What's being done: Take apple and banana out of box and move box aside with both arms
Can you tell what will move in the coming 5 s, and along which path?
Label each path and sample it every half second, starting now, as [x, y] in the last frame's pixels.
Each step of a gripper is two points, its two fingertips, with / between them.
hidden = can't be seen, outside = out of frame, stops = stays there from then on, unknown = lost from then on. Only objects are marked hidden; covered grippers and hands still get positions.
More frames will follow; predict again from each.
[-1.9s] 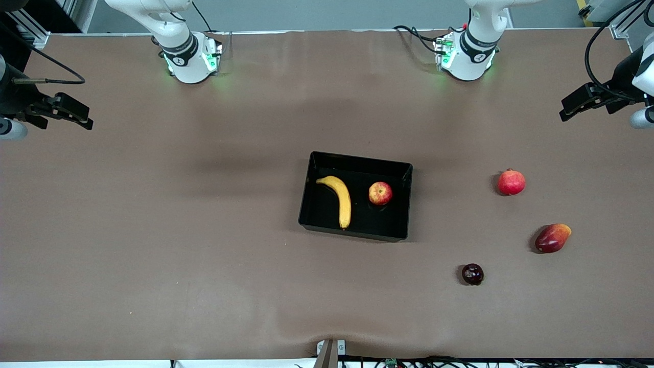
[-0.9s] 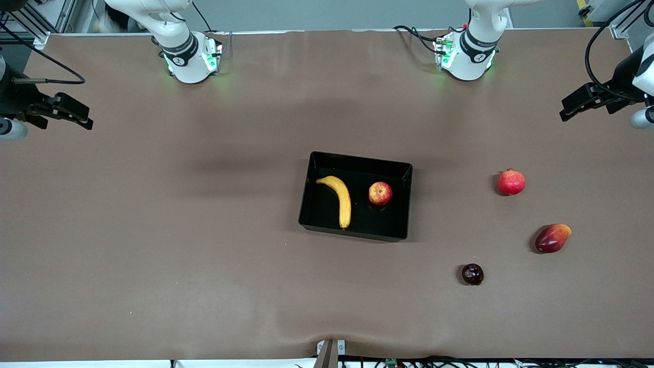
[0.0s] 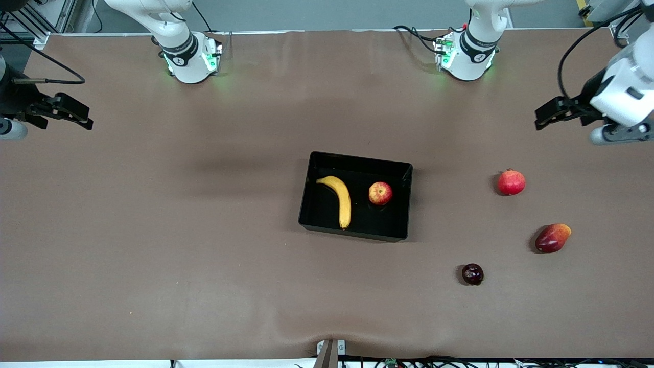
robot's left gripper: [538, 127]/[580, 123] [491, 135]/[532, 136] [435, 142]/[473, 145] [404, 153]/[438, 155] [381, 160]/[414, 160] [372, 180]/[403, 179] [369, 188]/[398, 181] [369, 191]/[397, 181] [369, 195]/[395, 184] [368, 199]/[393, 188] [368, 200]/[392, 189]

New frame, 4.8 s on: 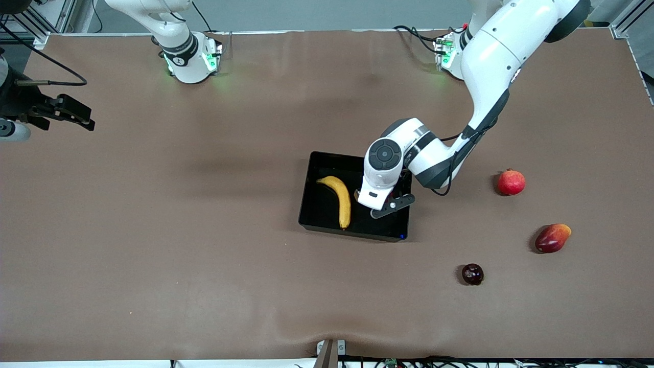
red-yellow apple: hidden hidden hidden hidden [439, 198] [502, 205] [527, 213] [532, 211] [537, 209] stops
robot's left gripper: [366, 198]/[391, 188] [369, 199]/[390, 189] [370, 201]/[390, 192] [383, 197]/[405, 185] [433, 205]/[458, 194] [495, 210]/[520, 202] [517, 218]/[541, 213] [525, 217]/[549, 214] [529, 211]/[552, 210] [526, 211]/[554, 210] [526, 211]/[559, 210]
robot's right gripper: [50, 126]/[91, 127] [50, 127]/[92, 127] [58, 139]/[99, 139] [96, 155]/[135, 151] [112, 160]/[150, 155] [105, 162]/[143, 157] [108, 166]/[146, 161] [110, 167]/[147, 163] stops

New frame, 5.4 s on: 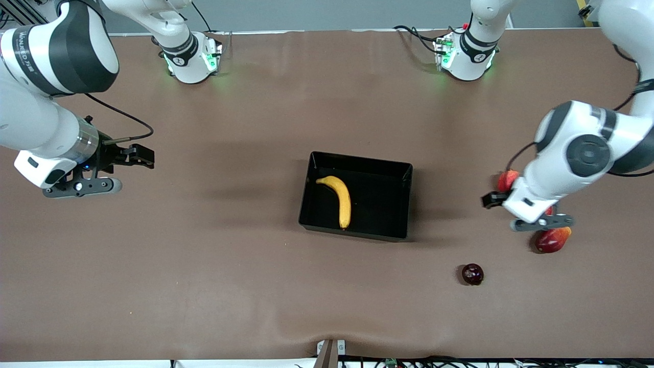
yellow banana: [339, 198] [339, 198] [339, 198] [339, 198] [339, 198] [339, 198] [331, 195] [333, 197] [335, 196] [355, 200] [418, 202]
robot's left gripper: [489, 206]/[521, 202] [403, 192]/[434, 188] [362, 196]/[391, 196] [335, 197]/[363, 200] [329, 201]/[355, 204] [327, 200]/[350, 203] [330, 201]/[340, 203] [332, 203]/[343, 205] [335, 201]/[347, 201] [350, 202]/[363, 202] [415, 201]/[429, 200]
robot's right gripper: [113, 169]/[150, 164] [113, 169]/[151, 164] [114, 169]/[151, 165] [114, 169]/[151, 165] [116, 170]/[153, 166] [117, 171]/[154, 166] [119, 171]/[155, 167] [121, 172]/[158, 167] [144, 184]/[179, 177] [184, 192]/[216, 184] [236, 196]/[266, 191]

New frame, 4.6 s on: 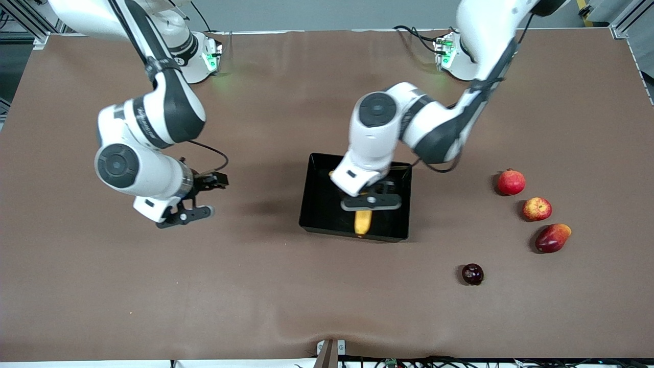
yellow banana: [359, 201] [429, 202] [492, 205] [503, 228] [507, 237] stops
black plastic box: [357, 196] [357, 196] [357, 196] [357, 196] [355, 197] [330, 210] [251, 226] [187, 223] [167, 222] [147, 220] [138, 220]
robot's left gripper: [356, 204]/[370, 203] [426, 200]/[440, 199] [493, 211]/[507, 209] [514, 235]/[526, 234] [504, 244]/[516, 243] [507, 246]/[536, 245] [514, 226]/[551, 225] [546, 190]/[587, 184] [568, 158]/[614, 151] [595, 135]/[641, 128] [587, 115]/[633, 108]
robot's right gripper: [191, 193]/[222, 185] [245, 195]/[275, 191] [292, 187]/[320, 186] [300, 188]/[322, 188] [308, 191]/[309, 191] [277, 201]/[278, 202] [202, 210]/[203, 210] [140, 212]/[141, 212] [108, 206]/[109, 206] [102, 211]/[103, 212] [97, 214]/[99, 214]

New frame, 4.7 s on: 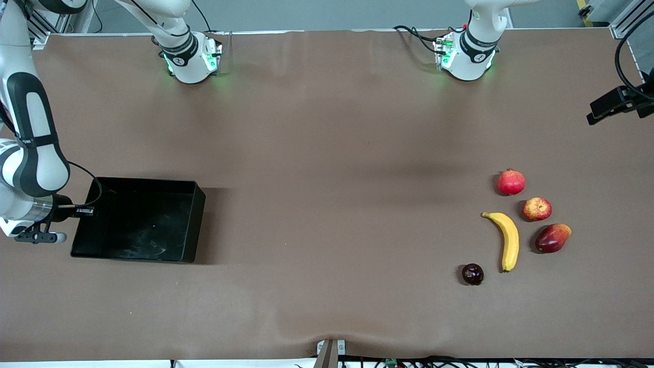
robot's left gripper: [591, 122]/[637, 115] [587, 115]/[633, 109] [573, 124]/[618, 118] [573, 123]/[618, 117] [573, 123]/[618, 117] [573, 122]/[618, 117] [574, 122]/[619, 116] [574, 122]/[619, 116] [573, 122]/[618, 117] stops
robot's right gripper: [97, 214]/[98, 214] [94, 214]/[103, 214] [70, 223]/[97, 222] [78, 217]/[111, 212] [74, 177]/[111, 174] [43, 141]/[83, 141] [41, 127]/[81, 129] [36, 126]/[77, 128] stops

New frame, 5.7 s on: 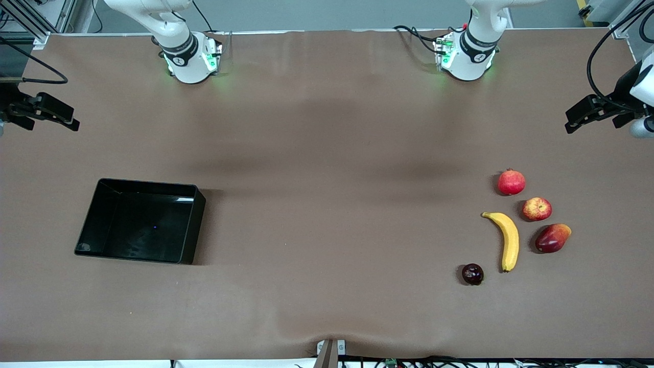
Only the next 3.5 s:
robot's left gripper: [569, 130]/[613, 125] [567, 132]/[611, 126] [571, 132]/[616, 126] [566, 129]/[609, 124] [560, 125]/[602, 121] [568, 126]/[611, 120] [562, 146]/[602, 140] [565, 155]/[605, 149]

